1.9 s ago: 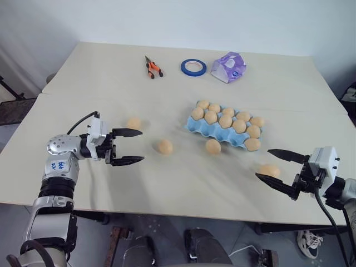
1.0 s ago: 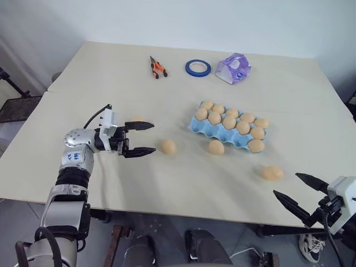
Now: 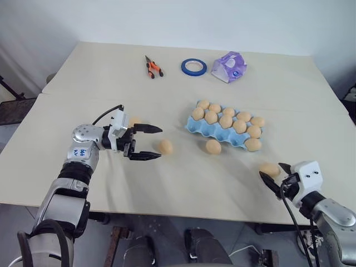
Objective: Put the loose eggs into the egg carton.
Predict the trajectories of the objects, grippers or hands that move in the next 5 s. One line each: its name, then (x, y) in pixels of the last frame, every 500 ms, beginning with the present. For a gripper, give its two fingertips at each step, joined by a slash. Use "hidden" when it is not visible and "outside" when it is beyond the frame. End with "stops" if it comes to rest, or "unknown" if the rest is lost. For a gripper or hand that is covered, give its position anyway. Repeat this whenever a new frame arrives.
brown egg: (270, 171) (270, 171) (246, 142) (236, 132) (239, 135) (241, 138) (239, 137) (238, 136) (238, 136) (237, 136) hidden
brown egg: (213, 147) (213, 147) (215, 147) (215, 147) (216, 147) (216, 146) (214, 145) (213, 146) (213, 143) (213, 139) (219, 127)
left gripper: (163, 131)/(162, 155) (162, 129)/(161, 154) (158, 125)/(158, 151) (155, 125)/(156, 150) (155, 124)/(156, 149) (155, 123)/(156, 147) (153, 122)/(156, 146) (153, 121)/(156, 145) (153, 122)/(155, 147) stops
right gripper: (278, 163)/(259, 171) (271, 163)/(259, 168) (248, 135)/(235, 141) (242, 130)/(229, 139) (252, 144)/(238, 158) (263, 159)/(246, 178) (256, 156)/(237, 172) (229, 148)/(210, 160) (222, 143)/(205, 152) (220, 139)/(205, 145) (226, 125)/(210, 131)

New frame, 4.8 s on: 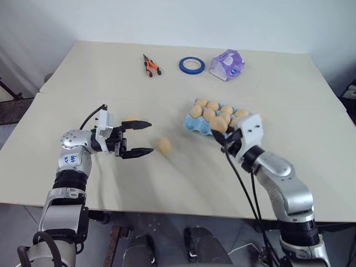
brown egg: hidden hidden hidden hidden (238, 136) (239, 137) (241, 138) (243, 139) (243, 139) (244, 139) (246, 140)
brown egg: (218, 125) (221, 129) (222, 131) (222, 131) (222, 131) (224, 132) (225, 132) (227, 133) (228, 133) stops
brown egg: (164, 146) (164, 146) (164, 146) (164, 146) (164, 146) (166, 146) (168, 146) (169, 144) (169, 142) (166, 136) (162, 115)
brown egg: (132, 123) (132, 123) (133, 123) (133, 123) (133, 123) (135, 123) (137, 123) (139, 123) stops
left gripper: (152, 125)/(154, 149) (153, 124)/(155, 149) (151, 123)/(155, 148) (149, 122)/(153, 146) (146, 121)/(152, 145) (126, 127)/(139, 147) (106, 139)/(124, 155) (129, 133)/(145, 148) (151, 133)/(163, 146) (165, 129)/(176, 140) (161, 108)/(171, 122)
right gripper: (225, 124)/(211, 129) (227, 126)/(209, 133) (231, 130)/(212, 140) (236, 133)/(218, 148) (242, 137)/(224, 156) (251, 139)/(236, 160) (259, 142)/(246, 163) (259, 143)/(244, 163) stops

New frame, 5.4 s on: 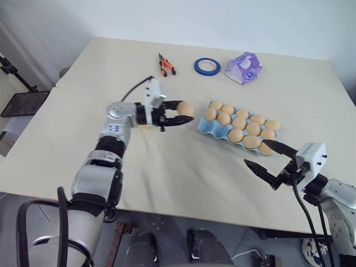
brown egg: (185, 110) (212, 113) (223, 117) (221, 130) stops
brown egg: (145, 122) hidden (146, 122) (146, 122) (146, 122) (145, 122) (146, 122) (146, 122) (144, 122) (157, 120) (190, 113)
left gripper: (185, 102)/(194, 118) (210, 105)/(220, 121) (222, 106)/(233, 122) (218, 97)/(231, 118) (184, 72)/(198, 95) (117, 99)/(136, 115) (111, 111)/(130, 123) (131, 109)/(148, 119) (142, 114)/(156, 122) (154, 113)/(167, 121) (187, 106)/(199, 116)
right gripper: (263, 140)/(244, 159) (266, 149)/(246, 168) (270, 155)/(249, 172) (270, 151)/(248, 168) (268, 144)/(248, 162) (263, 136)/(245, 157) (259, 136)/(243, 156) (260, 138)/(243, 158) (263, 139)/(246, 159) (266, 142)/(247, 160) (269, 148)/(248, 165)

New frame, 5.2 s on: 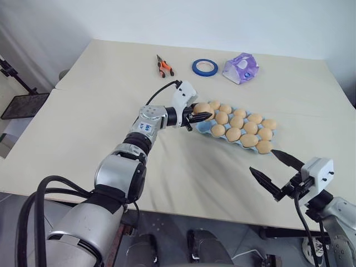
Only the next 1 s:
brown egg: (203, 110) (204, 123) (201, 125)
left gripper: (200, 103)/(212, 114) (203, 104)/(216, 119) (176, 94)/(186, 111)
right gripper: (271, 150)/(249, 167) (271, 148)/(249, 165) (272, 141)/(251, 161)

